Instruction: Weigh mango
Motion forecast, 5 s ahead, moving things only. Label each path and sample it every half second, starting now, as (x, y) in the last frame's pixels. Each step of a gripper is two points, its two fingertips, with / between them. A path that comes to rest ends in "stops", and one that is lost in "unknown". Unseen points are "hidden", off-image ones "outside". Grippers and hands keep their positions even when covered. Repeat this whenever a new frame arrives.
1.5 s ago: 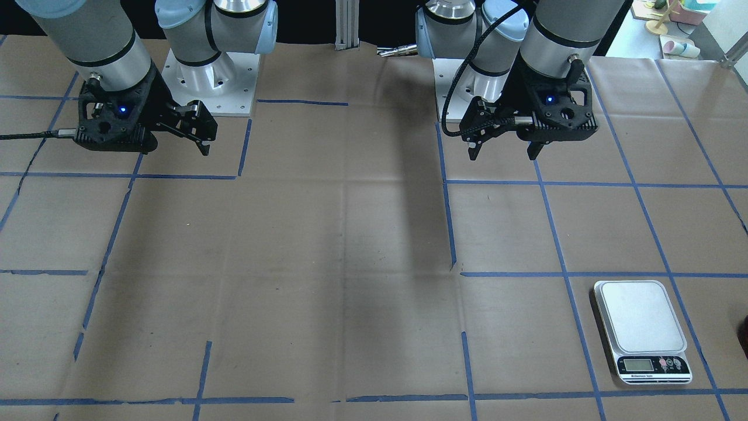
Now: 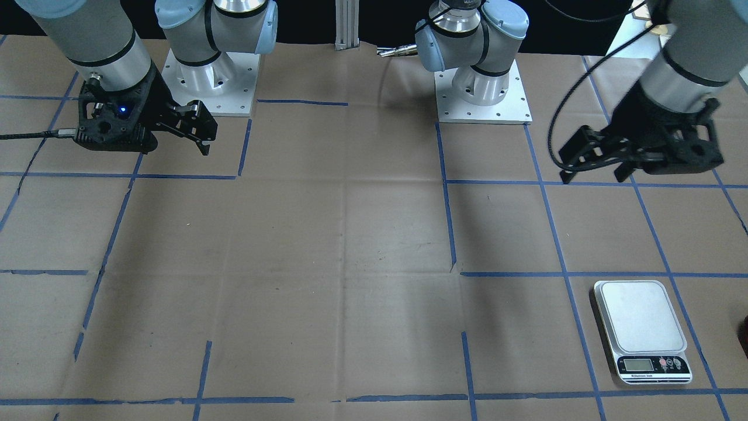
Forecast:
red-yellow mango: (747, 336) (747, 336) (747, 336) (747, 336) (747, 336) (747, 336) (745, 335) (727, 332) (710, 329) (691, 326) (666, 323)
robot's left gripper: (616, 180)/(566, 181) outside/(716, 216) outside outside outside outside/(742, 330) outside/(745, 333) outside outside/(731, 308) (685, 312)/(657, 315) (656, 312)/(629, 314)

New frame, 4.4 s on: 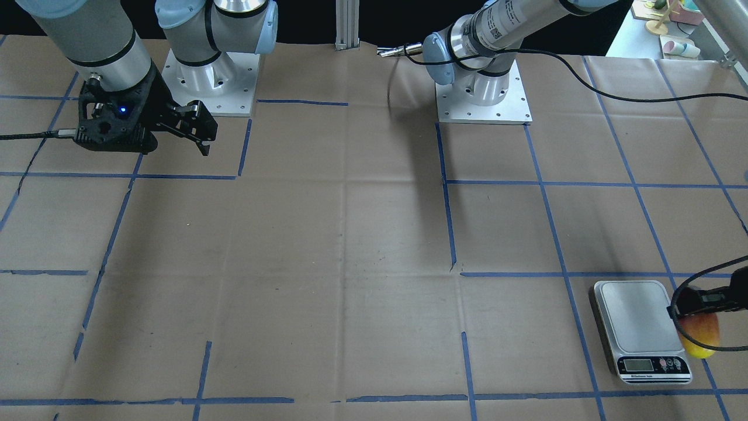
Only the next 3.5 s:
red-yellow mango: (698, 327) (673, 324) (648, 321) stops
robot's left gripper: (701, 310)/(673, 312) (661, 312)/(634, 314) (660, 310)/(629, 313) (701, 292)/(658, 297) (675, 230)/(626, 240) (577, 189)/(524, 197) (519, 167)/(466, 169) (525, 162)/(472, 161)

